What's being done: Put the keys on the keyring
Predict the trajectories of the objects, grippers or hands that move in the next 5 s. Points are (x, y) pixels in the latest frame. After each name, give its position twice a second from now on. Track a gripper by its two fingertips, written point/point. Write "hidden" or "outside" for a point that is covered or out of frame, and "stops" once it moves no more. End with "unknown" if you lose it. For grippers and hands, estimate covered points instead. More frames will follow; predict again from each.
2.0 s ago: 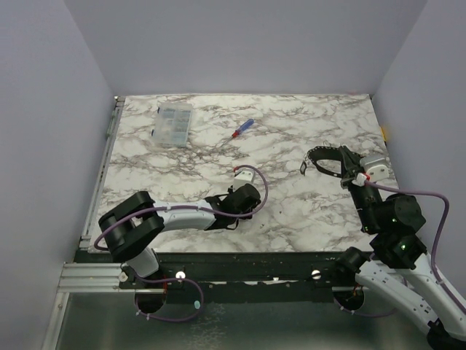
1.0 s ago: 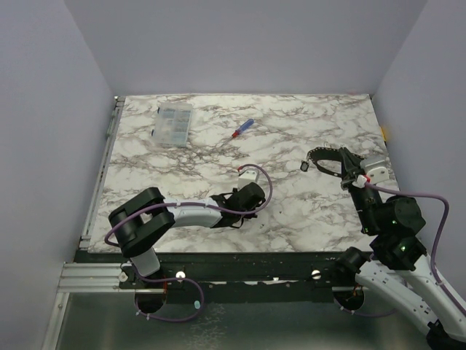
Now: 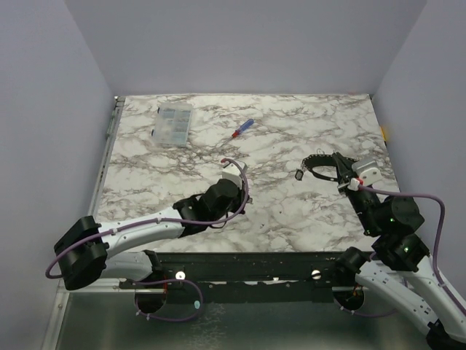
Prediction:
large metal keyring: (326, 168) (312, 181) (296, 200) (290, 213) (282, 222) (273, 225) (266, 225) (267, 215) (273, 222) stops
small key: (250, 201) (246, 197) (243, 194) (245, 196) (253, 209) (258, 212) (259, 212) (259, 212) (260, 211) (264, 208) (268, 211)
robot's left gripper: (248, 196)/(248, 196) (245, 188)/(245, 188) (240, 187)/(240, 187) (244, 189)/(244, 189) (253, 206)/(253, 206) (260, 209)/(260, 209) (261, 209)/(261, 209) (260, 209)/(260, 209) (260, 207)/(260, 207) (265, 203)/(265, 203) (269, 208)/(269, 208)
robot's right gripper: (334, 152)/(334, 152) (319, 162)/(319, 162) (293, 194)/(293, 194) (289, 211)/(289, 211) (285, 222)/(285, 222) (277, 224)/(277, 224) (267, 223)/(267, 223) (269, 209)/(269, 209) (276, 211)/(276, 211) stops

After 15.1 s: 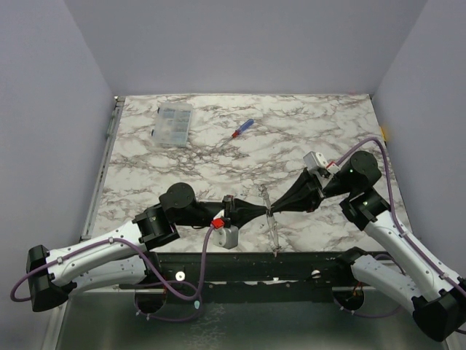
large metal keyring: (270, 217) (271, 215) (272, 211) (275, 211) (275, 211) (276, 211) (278, 211) (277, 211) (276, 208) (274, 211) (274, 214)
small key: (269, 214) (269, 211) (270, 208) (273, 207) (274, 207) (276, 206) (277, 206) (277, 206) (277, 206) (275, 209) (275, 212)
robot's left gripper: (267, 211)/(267, 211) (263, 206)/(263, 216) (258, 190)/(261, 200) (269, 196)/(271, 205) (274, 199)/(275, 207) (277, 200)/(278, 203) (279, 202)/(279, 202) (279, 201)/(279, 201) (277, 200)/(277, 200) (276, 204)/(276, 204) (276, 206)/(276, 206)
robot's right gripper: (272, 207)/(272, 207) (273, 201)/(273, 201) (275, 200)/(275, 200) (279, 200)/(279, 200) (279, 200)/(279, 200) (278, 200)/(278, 200) (279, 201)/(279, 200) (280, 207)/(279, 198) (283, 203)/(282, 183) (286, 207)/(288, 190) (282, 210)/(282, 196)

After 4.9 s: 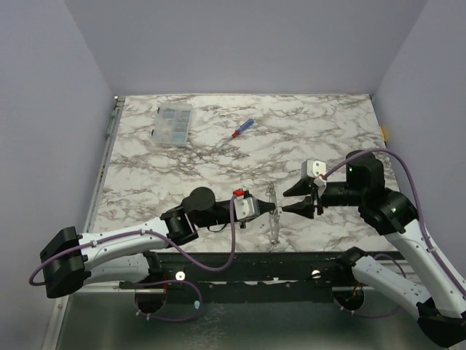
robot's left gripper: (276, 206)/(276, 206) (276, 208)/(276, 208) (276, 208)/(276, 208) (273, 201)/(276, 214) (270, 199)/(272, 211) (272, 198)/(274, 212) (273, 206)/(274, 213) (270, 206)/(270, 206) (260, 200)/(263, 212) (270, 203)/(271, 216) (277, 209)/(276, 222)
robot's right gripper: (282, 209)/(283, 195) (279, 211)/(279, 200) (277, 208)/(277, 206) (278, 209)/(278, 209) (277, 208)/(277, 208) (276, 211)/(276, 211) (277, 208)/(277, 208) (277, 205)/(277, 205) (276, 205)/(276, 205) (277, 211)/(277, 211) (278, 213)/(278, 213)

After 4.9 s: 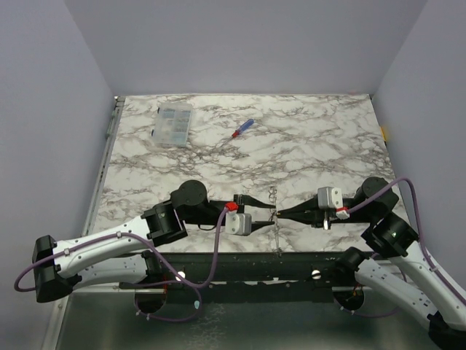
robot's left gripper: (276, 208)/(275, 222) (277, 211)/(277, 216) (279, 211)/(279, 214) (277, 208)/(277, 208) (272, 208)/(272, 208) stops
robot's right gripper: (278, 213)/(278, 213) (278, 214)/(278, 214) (278, 213)/(278, 213) (278, 213)/(278, 210) (281, 215)/(281, 195) (278, 216)/(278, 197) (274, 213)/(273, 201) (271, 212)/(271, 203) (271, 211)/(270, 204) stops

